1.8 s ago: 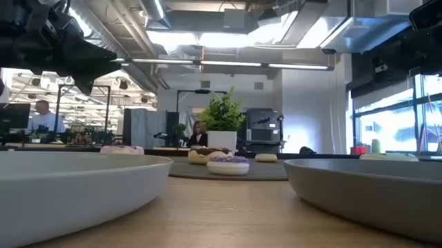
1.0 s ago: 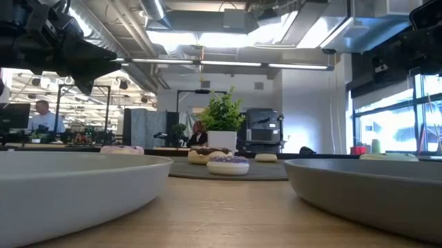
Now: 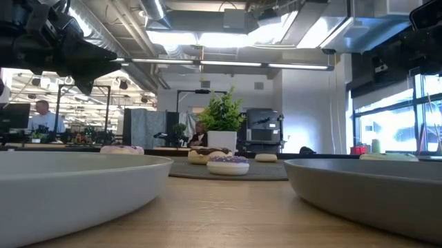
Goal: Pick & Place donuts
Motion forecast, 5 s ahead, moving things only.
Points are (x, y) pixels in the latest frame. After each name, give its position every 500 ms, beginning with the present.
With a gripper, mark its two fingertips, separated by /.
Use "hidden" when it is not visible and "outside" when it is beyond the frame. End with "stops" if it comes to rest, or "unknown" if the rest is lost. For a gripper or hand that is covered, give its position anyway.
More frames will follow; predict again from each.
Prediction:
large mint-frosted donut: (389, 161) (389, 161) (389, 161) (389, 161) (389, 161) (389, 161) (389, 161) (389, 161) (389, 161) (388, 160) (373, 133)
robot's right gripper: (400, 38)/(376, 51) (400, 38)/(376, 51) (400, 36)/(376, 51) (400, 35)/(376, 50) (405, 33)/(372, 51) (361, 56)/(348, 68) (340, 72)/(340, 81) (370, 124)/(377, 126) (389, 157)/(398, 155) (392, 158)/(396, 157) (370, 133)/(370, 133)

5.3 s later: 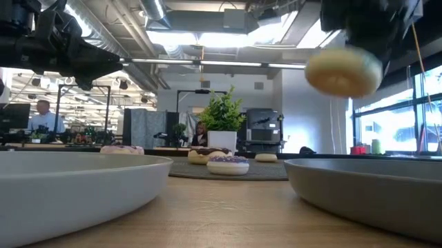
large mint-frosted donut: (344, 72) (376, 132) (389, 156) (388, 163) (388, 164) (388, 164) (388, 164) (388, 164) (388, 164) (392, 164) (392, 164)
robot's right gripper: (342, 76)/(342, 77) (367, 131)/(367, 132) (378, 146)/(378, 147) (379, 144)/(375, 148) outside outside outside outside outside outside outside

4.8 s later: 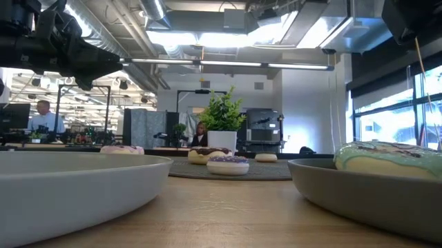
small brown donut with sprinkles: hidden hidden hidden hidden hidden hidden (100, 128) (77, 138) (38, 154) (30, 165) (30, 167)
robot's left gripper: (122, 67)/(120, 61) (122, 68)/(120, 60) (123, 55)/(121, 47) (123, 102)/(118, 96) (116, 134)/(108, 133) (105, 156)/(97, 158) (96, 156)/(96, 156) (88, 107)/(88, 107) (53, 157)/(51, 157) (59, 158)/(47, 157) (183, 87)/(179, 82)
robot's right gripper: outside outside (422, 95)/(419, 101) (387, 98)/(387, 104) (386, 113)/(386, 118) (386, 113)/(386, 118) (386, 113)/(387, 118) (387, 113)/(387, 118) (387, 113)/(387, 118) stops

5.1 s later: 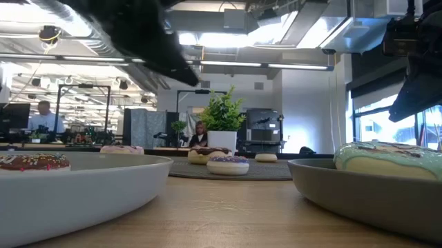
small brown donut with sprinkles: (30, 167) (30, 167) (30, 167) (30, 167) (30, 167) (32, 167) (34, 167) (36, 167) (39, 166) (43, 166) (43, 166)
small purple-frosted donut: (228, 165) (228, 165) (228, 163) (226, 151) (102, 93) (3, 69) hidden (1, 166) stops
robot's left gripper: (200, 85)/(195, 79) (237, 115)/(234, 113) (230, 158)/(226, 163) (225, 162)/(225, 163) (150, 60)/(150, 60) outside outside outside outside outside (100, 32)/(90, 22)
robot's right gripper: (390, 115)/(391, 120) (390, 114)/(390, 120) (389, 114)/(389, 119) (389, 114)/(389, 119) (389, 114)/(389, 119) (388, 111)/(387, 117) (386, 109)/(386, 115) (386, 109)/(386, 115) (386, 109)/(386, 115) (386, 109)/(386, 115) (327, 72)/(328, 78)

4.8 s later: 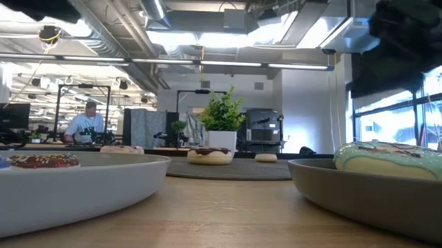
large dark chocolate donut: (210, 156) (210, 156) (210, 156) (210, 156) (210, 156) (210, 156) (212, 156) (215, 155) (212, 139) (259, 75) (311, 88)
robot's left gripper: (76, 19)/(58, 5) (125, 79)/(122, 74) (162, 105)/(165, 105) (173, 104)/(177, 102) (172, 103)/(177, 101) (173, 103)/(177, 102) (161, 114)/(164, 113) (154, 119)/(156, 118) (154, 119)/(157, 118) (152, 118)/(153, 115) (159, 113)/(161, 109)
robot's right gripper: (348, 88)/(351, 94) (309, 77)/(311, 81) (299, 91)/(302, 92) (291, 91)/(292, 93) (268, 82)/(267, 88) (226, 106)/(228, 108) (206, 148)/(209, 144) (215, 154)/(216, 152) (213, 143)/(214, 142) (259, 78)/(259, 79) outside

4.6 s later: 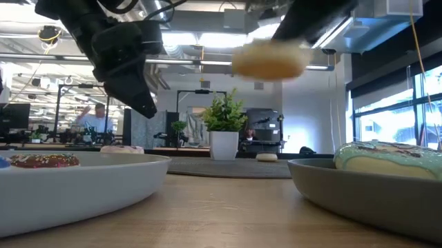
large dark chocolate donut: (271, 61) (321, 95) (371, 129) (400, 153) (398, 161) (397, 169) stops
robot's left gripper: (154, 116)/(156, 113) (160, 112)/(163, 108) (163, 110)/(165, 106) (163, 110)/(165, 106) (163, 110)/(165, 106) (163, 110)/(166, 106) (171, 103)/(174, 99) (169, 103)/(172, 98) (166, 106)/(169, 102) stops
robot's right gripper: (276, 44)/(276, 44) outside outside outside outside/(433, 156) outside/(431, 24) outside (320, 79)/(322, 79) (266, 116)/(272, 118) (266, 148)/(273, 150) (267, 156)/(268, 156)

